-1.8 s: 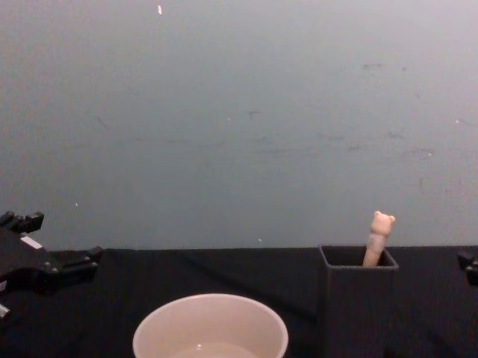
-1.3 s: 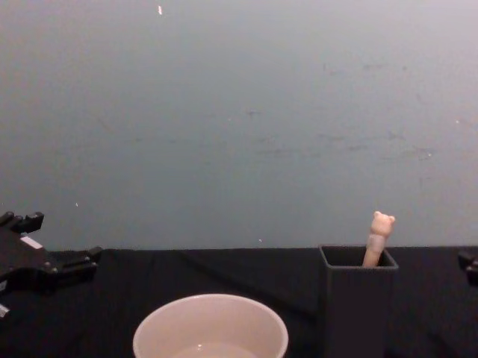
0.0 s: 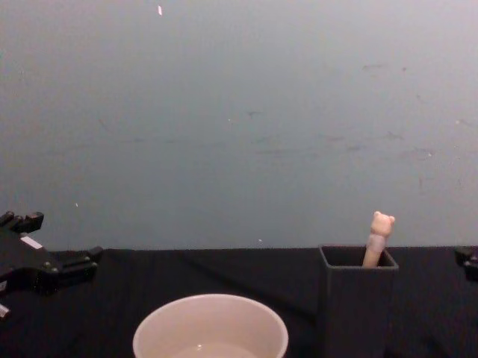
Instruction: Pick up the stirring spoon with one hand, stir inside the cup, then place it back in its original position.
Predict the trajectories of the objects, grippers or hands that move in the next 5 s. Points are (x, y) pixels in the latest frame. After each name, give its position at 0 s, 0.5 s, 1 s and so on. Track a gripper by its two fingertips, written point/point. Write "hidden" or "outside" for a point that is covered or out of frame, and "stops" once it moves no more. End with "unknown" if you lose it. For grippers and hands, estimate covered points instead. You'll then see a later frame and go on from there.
spoon with bear-shaped handle: (364, 284) (364, 284) (364, 284) (364, 284) (364, 284) (364, 284) (364, 284) (365, 284) (360, 266) (357, 229) (356, 179)
robot's right gripper: (464, 255)/outside (440, 233)/outside (397, 240)/(438, 228) (357, 235)/(398, 222) (341, 237)/(382, 224) (342, 237)/(381, 223) (351, 233)/(373, 225) (359, 231)/(369, 228) (351, 219)/(360, 215) (350, 174)/(359, 170) (354, 115)/(364, 110)

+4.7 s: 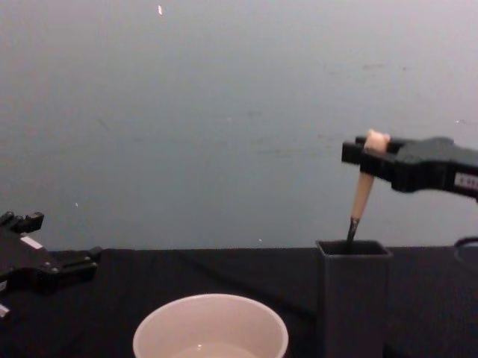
spoon with bear-shaped handle: (357, 210) (355, 158) (310, 149) (272, 193) (239, 246) (223, 278) (237, 281) (235, 296) (215, 298) (224, 280) (242, 284)
robot's right gripper: (350, 152)/(359, 147) (354, 93)/(363, 89) (310, 80)/(320, 77) (247, 140)/(257, 135) (214, 204)/(223, 197) (202, 224)/(212, 216) (224, 220)/(233, 211) (224, 231)/(233, 221) (186, 236)/(196, 225) (208, 218)/(218, 210) (232, 224)/(241, 214)

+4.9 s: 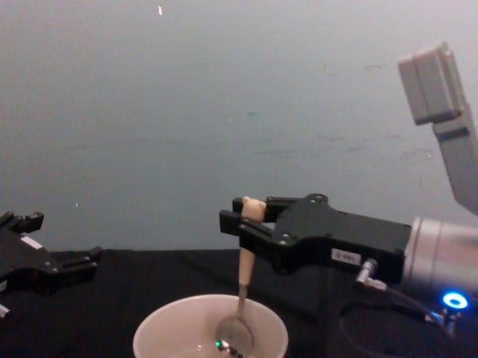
spoon with bear-shaped handle: (243, 280) (238, 301) (232, 293) (225, 286) (224, 295) (225, 308) (223, 299) (223, 287) (241, 290) (240, 308) (220, 309)
robot's right gripper: (227, 219)/(237, 210) (222, 238)/(231, 228) (187, 233)/(198, 223) (204, 225)/(214, 216) (230, 227)/(239, 218) (220, 240)/(230, 229) (183, 238)/(194, 228) (205, 226)/(215, 217) (227, 230)/(237, 220) (226, 249)/(236, 239) (187, 250)/(198, 239)

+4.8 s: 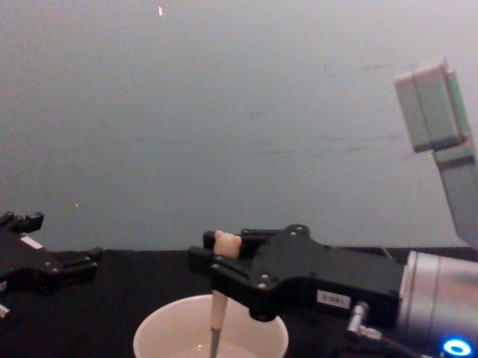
spoon with bear-shaped handle: (217, 320) (225, 291) (234, 263) (250, 223) (318, 149) (363, 151) (365, 176) (359, 209) (352, 244) (351, 260) (351, 271)
robot's right gripper: (198, 256)/(209, 245) (196, 236)/(206, 227) (207, 226)/(217, 218) (238, 161)/(248, 154) (310, 86)/(320, 80) (356, 89)/(365, 82) (357, 114)/(366, 107) (348, 149)/(357, 142) (338, 191)/(347, 184) (334, 211)/(343, 205) (334, 218)/(343, 211)

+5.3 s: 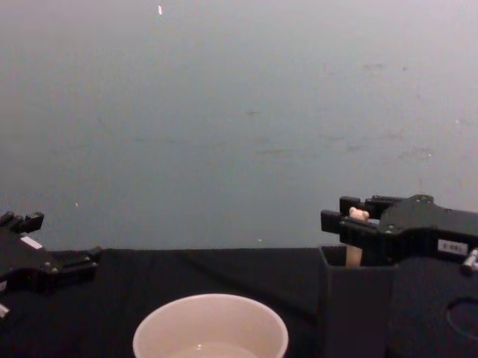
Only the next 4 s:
spoon with bear-shaped handle: (353, 280) (358, 282) (364, 283) stops
robot's right gripper: (329, 219)/(344, 208) (320, 226)/(353, 201) (320, 187)/(360, 159) (389, 116)/(441, 100) (393, 230)/(444, 208) (391, 243)/(441, 221) stops

